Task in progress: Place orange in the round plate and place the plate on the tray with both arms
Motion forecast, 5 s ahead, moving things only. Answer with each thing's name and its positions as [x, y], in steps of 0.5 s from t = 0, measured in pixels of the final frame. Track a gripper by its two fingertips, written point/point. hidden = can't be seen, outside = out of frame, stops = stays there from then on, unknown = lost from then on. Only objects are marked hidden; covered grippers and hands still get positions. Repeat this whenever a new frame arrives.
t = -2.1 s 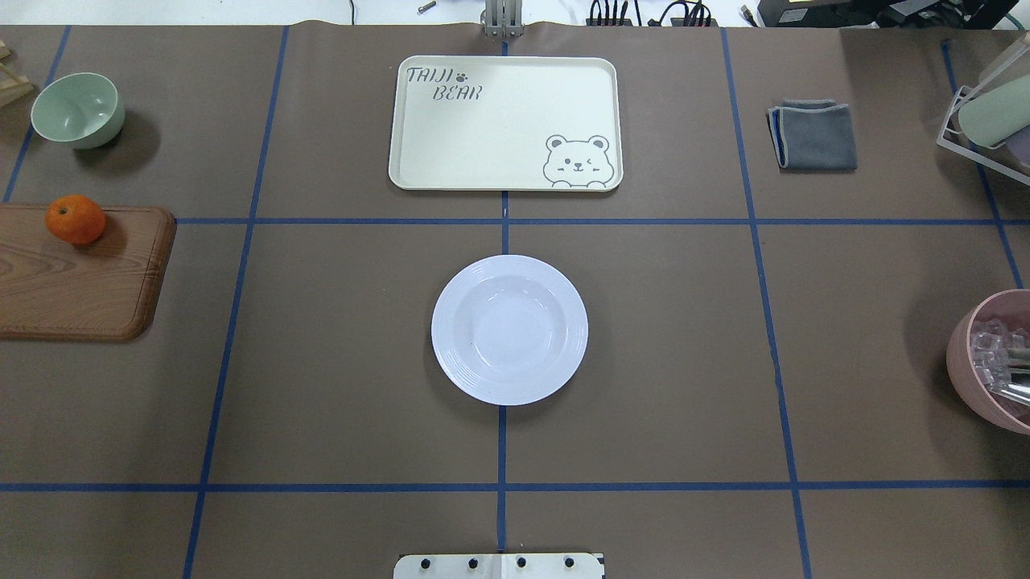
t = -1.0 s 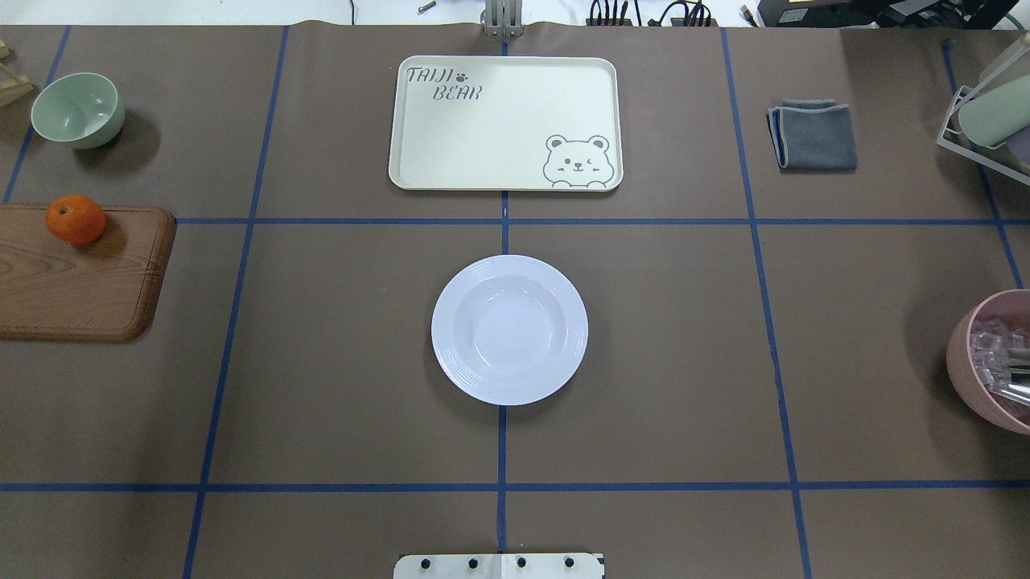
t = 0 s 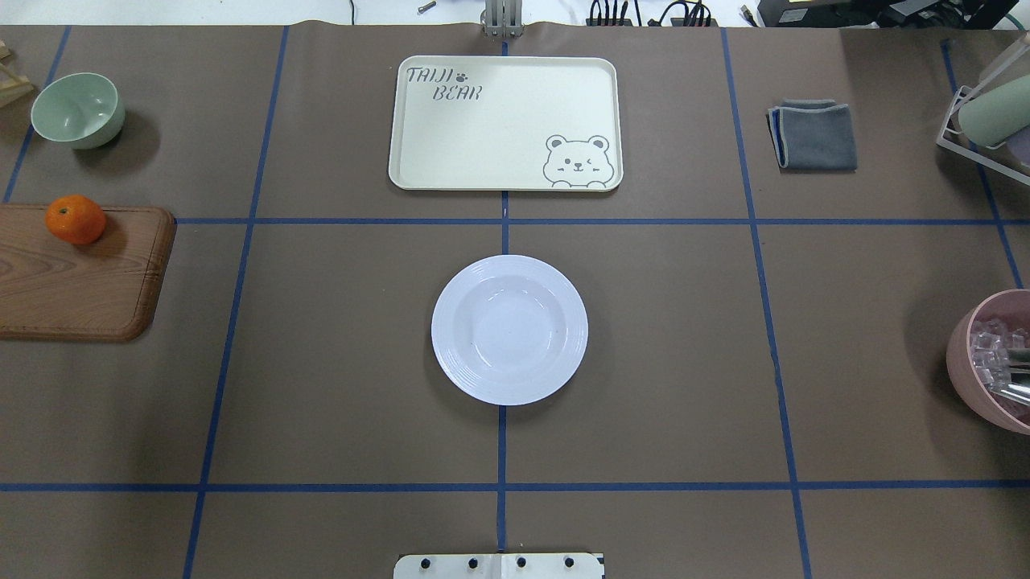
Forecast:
orange: [76, 220] [76, 220] [76, 220] [76, 220] [76, 220] [76, 220] [76, 220] [76, 220] [84, 212] [105, 145] [268, 193]
robot's left gripper: outside outside outside outside outside/[46, 210] [35, 195]/[87, 211] [48, 202]/[101, 218] [58, 211]/[108, 228] [69, 204]/[108, 218] [78, 137]/[125, 146] [261, 174]/[313, 174]
robot's right gripper: outside outside [908, 204]/[967, 211] [812, 250]/[873, 259] [770, 278]/[832, 282] [766, 282]/[829, 286] [765, 283]/[828, 286] [767, 282]/[829, 285] [758, 273]/[820, 277] [710, 245]/[771, 248] [664, 254]/[724, 258]

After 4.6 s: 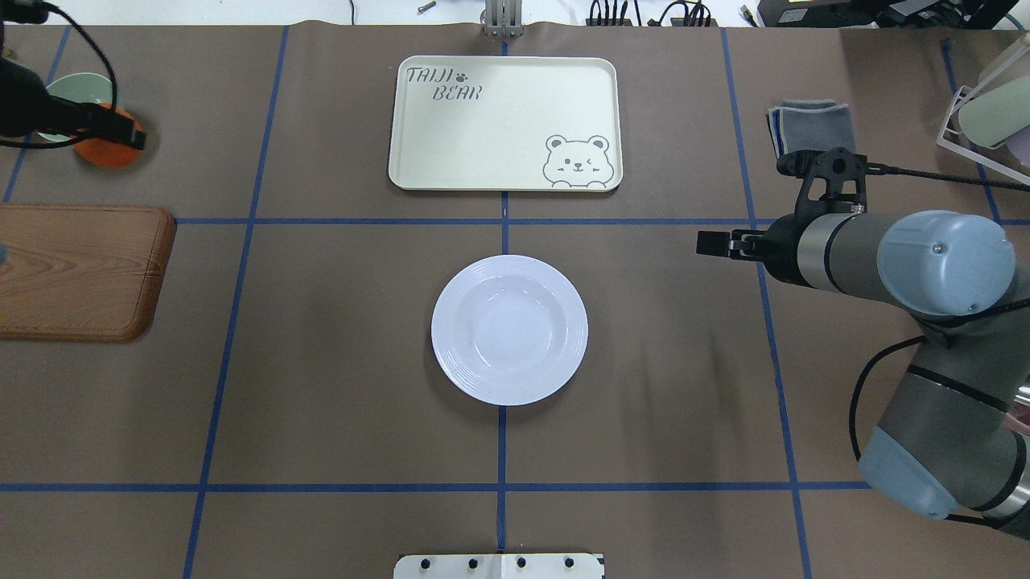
orange: [108, 137] [292, 202] [427, 264] [463, 311] [488, 317] [500, 312] stops
robot's left gripper: [97, 136]/[145, 143] [285, 184]/[337, 184] [411, 267]/[461, 262] [441, 315]/[489, 312] [468, 316]/[516, 312] [473, 305]/[530, 300] [460, 277]/[522, 276] [287, 184]/[348, 200] [49, 118]/[111, 143] outside outside
robot's right gripper: [702, 243]/[763, 246] [660, 257]/[720, 262] [640, 274]/[699, 286] [660, 306]/[719, 317] [659, 324]/[718, 334] [655, 325]/[714, 335] [646, 327]/[705, 337] [615, 329]/[671, 348] [579, 350]/[630, 378] [560, 353]/[608, 387] [546, 354]/[591, 391]

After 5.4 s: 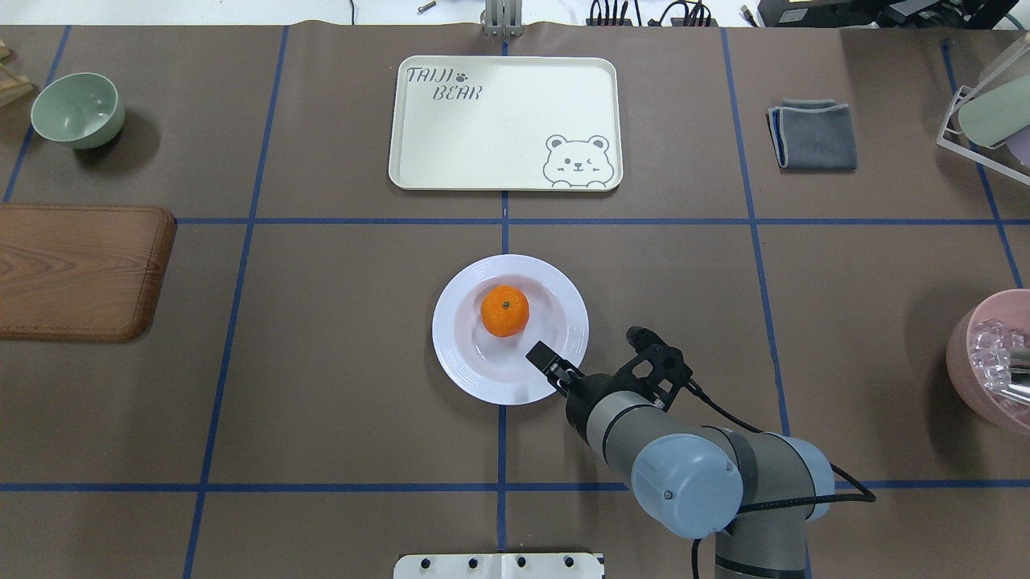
orange: [505, 312] [505, 311] [501, 307] [498, 305] [497, 303] [491, 301] [484, 299] [481, 297] [478, 294] [474, 281] [467, 238]
round white plate: [510, 330] [510, 329] [506, 325] [504, 323] [503, 321] [497, 319] [491, 316] [489, 313] [490, 309] [485, 295] [481, 254]
robot's right gripper: [537, 354]/[580, 391] [533, 345]/[570, 381] [537, 335]/[571, 368] [542, 336]/[570, 364] [534, 336]/[563, 364] [531, 340]/[552, 361] [534, 344]/[545, 355] [534, 336]/[538, 340] [533, 324]/[535, 327] [527, 309]/[529, 312] [525, 273]/[527, 276]

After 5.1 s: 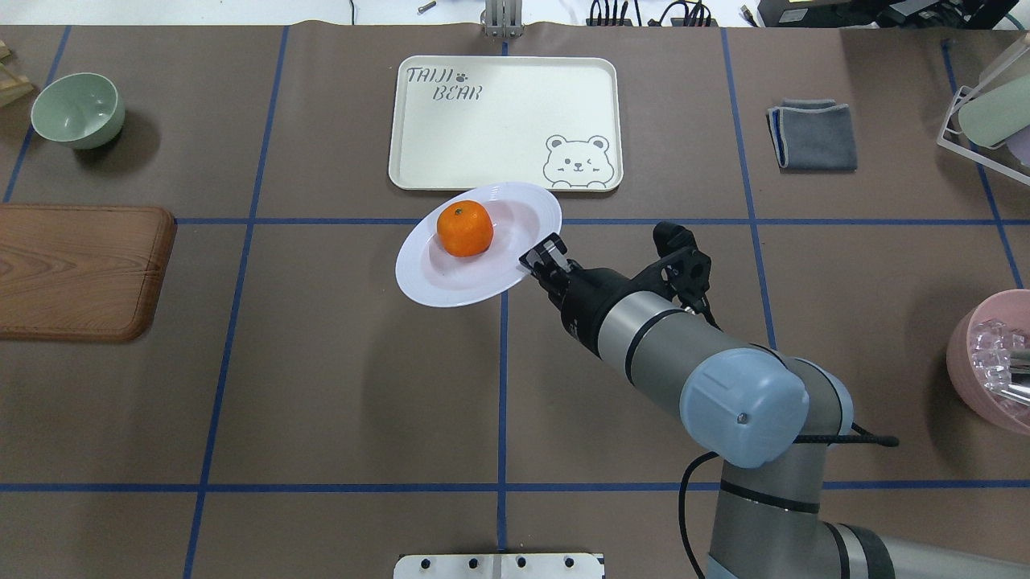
orange: [465, 228] [477, 175] [490, 121] [499, 85] [504, 91] [509, 93] [509, 104] stops
round white plate: [480, 244] [487, 187] [495, 130] [500, 91] [504, 98] [508, 103] [506, 118] stops
robot's right gripper: [526, 257]/[528, 260] [547, 175]/[549, 179] [533, 107]/[534, 111] [523, 104]/[523, 107] [521, 112]/[522, 115] [522, 116]/[524, 127] [504, 112]/[523, 165] [498, 161]/[539, 206] [585, 200]/[643, 216] [741, 194]/[802, 189] [956, 200]/[1015, 184]

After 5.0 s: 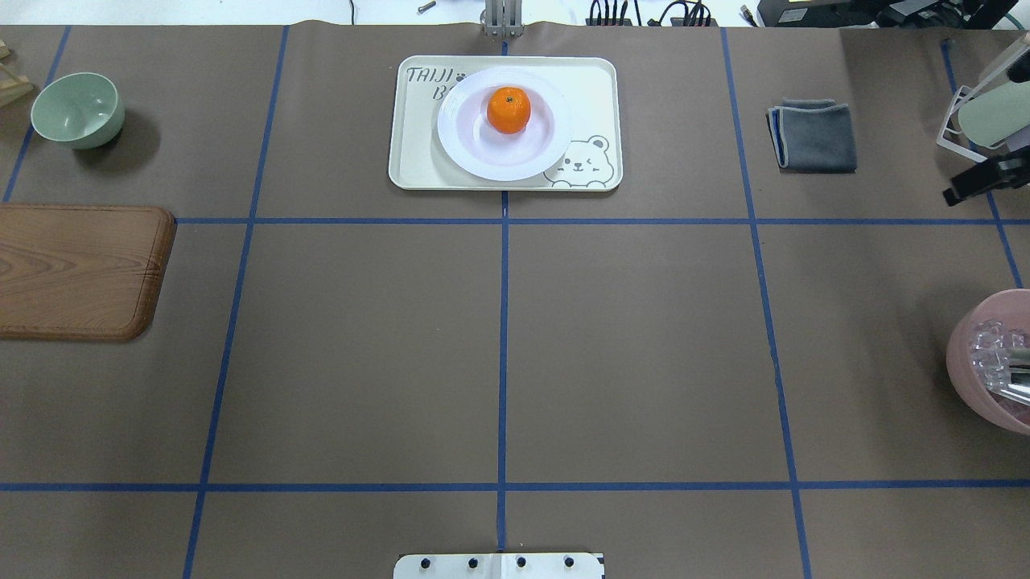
robot's right gripper: [947, 200]/[1007, 183] outside outside outside outside outside outside outside outside stops

